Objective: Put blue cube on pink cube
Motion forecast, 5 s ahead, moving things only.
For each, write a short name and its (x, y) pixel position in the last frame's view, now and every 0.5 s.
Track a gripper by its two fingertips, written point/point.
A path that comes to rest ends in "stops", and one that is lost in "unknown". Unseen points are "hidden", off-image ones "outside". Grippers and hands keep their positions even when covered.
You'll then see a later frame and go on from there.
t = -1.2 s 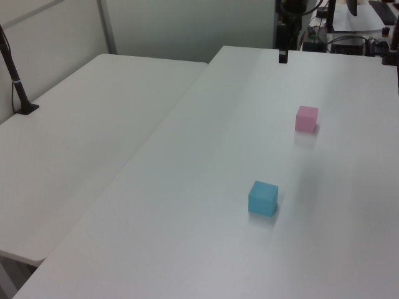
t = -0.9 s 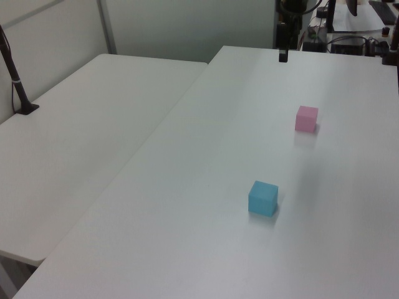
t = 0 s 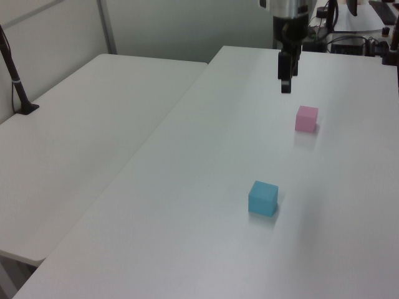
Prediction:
blue cube: (263, 199) (263, 199) (263, 199) (263, 199) (263, 199) (262, 200) (267, 158) (277, 110) (282, 85) (294, 60) (307, 53)
gripper: (292, 77)/(286, 92) (288, 94)/(279, 111) (277, 147)/(265, 166) (274, 180)/(262, 201) (272, 191)/(261, 211) (270, 197)/(262, 210) (274, 157)/(267, 170) (285, 103)/(278, 114) (286, 85)/(280, 95) (302, 56)/(296, 64) (314, 52)/(309, 59)

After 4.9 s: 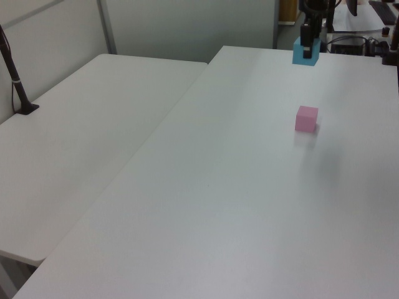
blue cube: (307, 51) (312, 65) (311, 86) (309, 96) (309, 100) (309, 103) stops
gripper: (312, 51)/(307, 58) (318, 64)/(314, 72) (316, 85)/(313, 94) (314, 94)/(310, 102) (314, 97)/(310, 105) (314, 100)/(309, 110) (315, 96)/(308, 109) (319, 79)/(312, 91) (310, 45)/(304, 58) (301, 37)/(294, 50) (303, 37)/(296, 50)

